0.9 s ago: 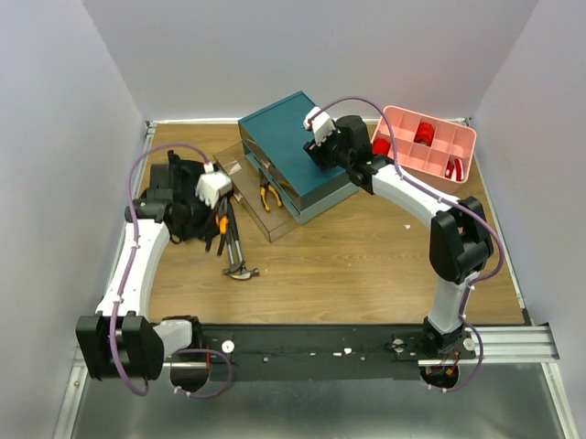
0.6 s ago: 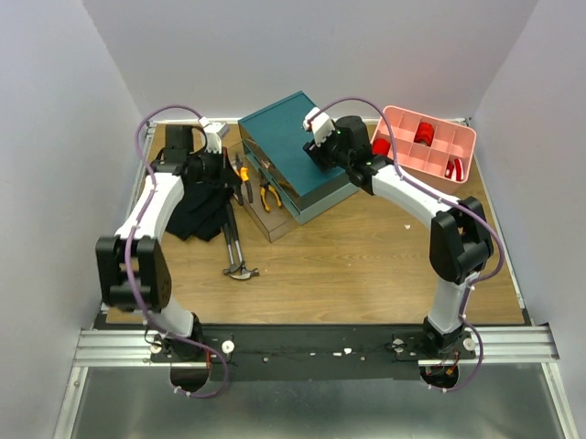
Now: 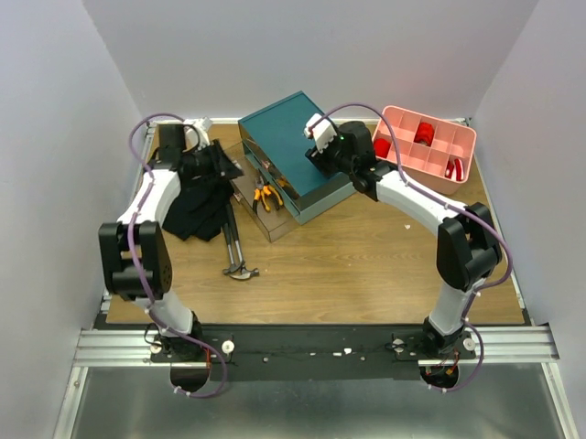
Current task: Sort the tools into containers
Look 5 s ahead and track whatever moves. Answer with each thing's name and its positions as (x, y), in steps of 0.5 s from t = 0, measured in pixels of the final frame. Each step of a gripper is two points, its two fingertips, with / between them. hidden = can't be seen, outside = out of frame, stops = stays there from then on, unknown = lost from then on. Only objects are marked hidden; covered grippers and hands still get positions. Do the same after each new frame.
transparent toolbox drawer: (266, 186) (269, 184) (282, 177) (293, 170) stops
small hammer: (230, 246) (230, 246) (230, 246) (230, 246) (230, 246) (230, 246) (230, 246) (235, 234) (255, 173) (300, 124) (316, 130)
robot's left gripper: (238, 175)/(244, 173) (246, 207)/(246, 207) (277, 192)/(277, 192) (251, 203)/(260, 201) (218, 233)/(230, 233) (213, 243)/(226, 243) (214, 246)/(227, 246) (231, 246)/(231, 246) (252, 191)/(252, 191) (301, 114)/(301, 114) (319, 124)/(319, 124)
robot's right gripper: (315, 161)/(327, 147) (317, 158)/(318, 158) (316, 160)/(316, 159) (315, 160)/(316, 160) (313, 162)/(314, 161) (313, 164)/(314, 163) (314, 166)/(315, 165) (315, 167)/(315, 166) (317, 167)/(318, 166) (352, 158)/(355, 156) (385, 154)/(389, 151)

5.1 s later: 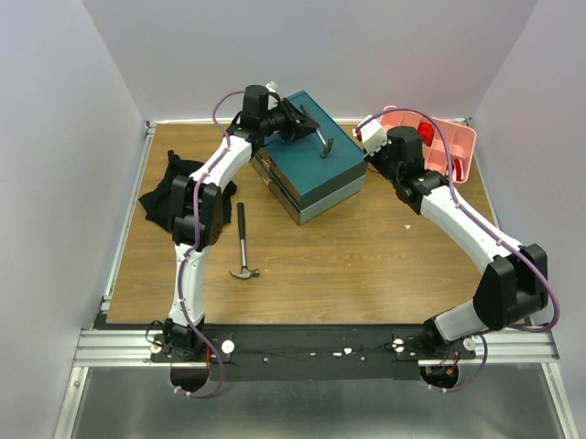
large claw hammer: (243, 242) (243, 242) (243, 242) (244, 242) (246, 240) (246, 240) (242, 239) (247, 178) (295, 142) (297, 144) (301, 151)
robot's left gripper: (315, 129)/(318, 125) (287, 145)/(299, 128) (230, 224)/(243, 221) (228, 239)/(242, 240) (237, 237)/(247, 237) (240, 228)/(251, 228) (247, 228)/(247, 228) (241, 162)/(241, 162) (289, 125)/(289, 125) (290, 131)/(291, 131) (275, 135)/(287, 113)
robot's right gripper: (385, 155)/(389, 152) (379, 161)/(384, 157) (368, 168)/(373, 164) (371, 179)/(377, 174) (372, 187)/(378, 182) (372, 187)/(378, 182) (372, 188)/(377, 183) (370, 192)/(376, 186) (370, 192)/(375, 187) (373, 194)/(379, 188) (372, 196)/(380, 186)

